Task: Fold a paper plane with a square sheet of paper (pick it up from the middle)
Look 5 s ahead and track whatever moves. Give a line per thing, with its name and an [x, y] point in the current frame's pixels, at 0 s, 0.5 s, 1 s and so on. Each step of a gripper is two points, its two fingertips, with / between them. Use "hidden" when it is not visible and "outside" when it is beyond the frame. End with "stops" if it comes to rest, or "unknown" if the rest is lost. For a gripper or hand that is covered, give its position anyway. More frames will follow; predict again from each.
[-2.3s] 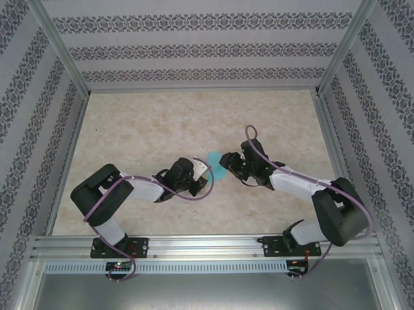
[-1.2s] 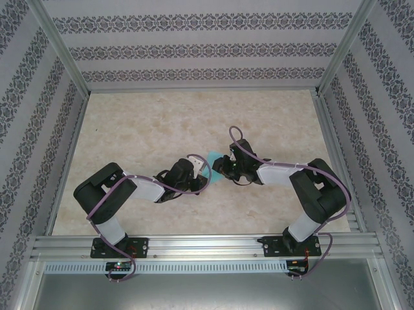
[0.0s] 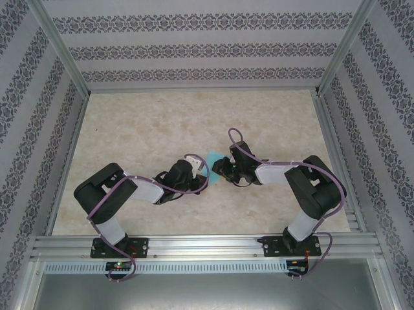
robot's left gripper: [204, 179]/[207, 180] [206, 179]/[210, 180] [200, 173]/[208, 175] [200, 171]/[208, 172] [203, 173]/[207, 174] [204, 172]/[205, 172] [205, 173]/[206, 173] [204, 174]/[209, 174] [196, 168]/[202, 168] [198, 173]/[203, 173] [202, 173]/[206, 173]

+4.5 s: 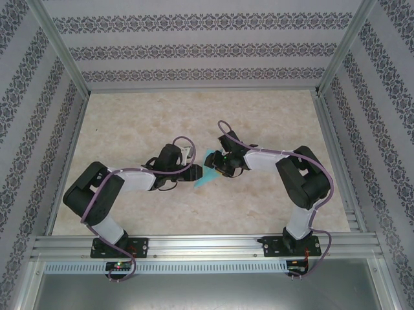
robot's left gripper: [198, 173]/[203, 173] [202, 173]/[206, 173] [206, 173]/[207, 173] [206, 173]/[207, 173] [206, 173]/[207, 173] [207, 174]/[209, 173] [201, 172]/[206, 171] stops

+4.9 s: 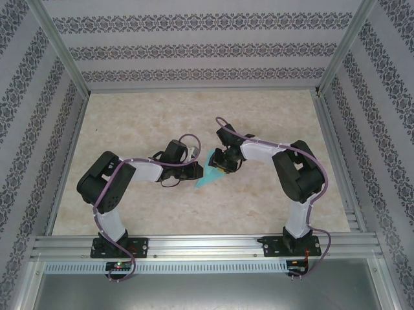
robot's right gripper: [212, 167]/[219, 170] [212, 167]/[219, 170] [211, 167]/[219, 170] [211, 167]/[219, 171] [211, 167]/[219, 171] [212, 164]/[220, 168] [212, 160]/[212, 160] [209, 166]/[209, 166] [214, 164]/[214, 164] [211, 165]/[211, 165] [209, 167]/[210, 167]

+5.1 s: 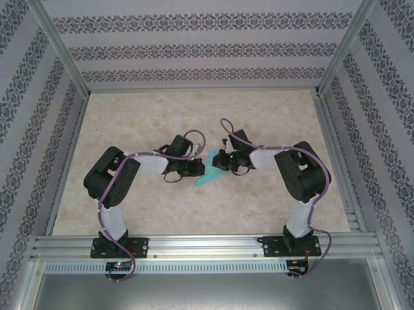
robot's right gripper: [213, 165]/[213, 165] [212, 160]/[212, 160] [212, 166]/[213, 166] [226, 151]/[226, 151] [220, 148]/[220, 148] [216, 160]/[216, 160] [227, 149]/[227, 149] [211, 161]/[211, 161] [211, 166]/[211, 166] stops

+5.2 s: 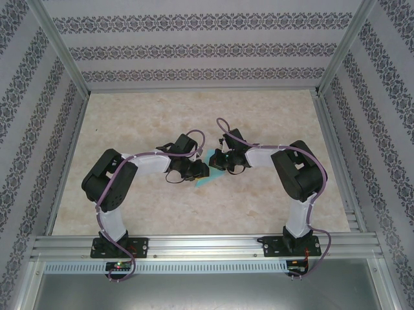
robot's left gripper: [204, 178]/[208, 176] [202, 180]/[206, 179] [201, 180]/[206, 179] [199, 184]/[204, 183] [198, 184]/[203, 184] [193, 187]/[196, 186] [205, 171]/[205, 171] [205, 175]/[206, 175] [201, 180]/[201, 180] [196, 183]/[196, 183] [194, 186]/[195, 186]

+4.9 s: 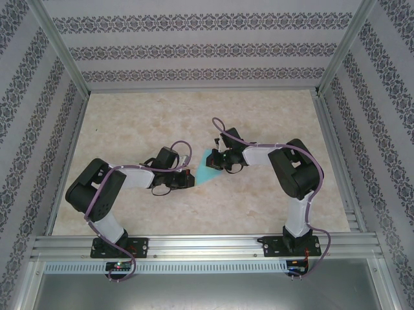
robot's right gripper: [207, 166]/[207, 166] [202, 159]/[202, 159] [198, 177]/[199, 177] [199, 178]/[199, 178] [199, 178]/[199, 178] [199, 178]/[199, 178] [199, 178]/[199, 178] [198, 178]/[198, 178] [200, 176]/[200, 176] [211, 161]/[211, 161] [229, 148]/[229, 149]

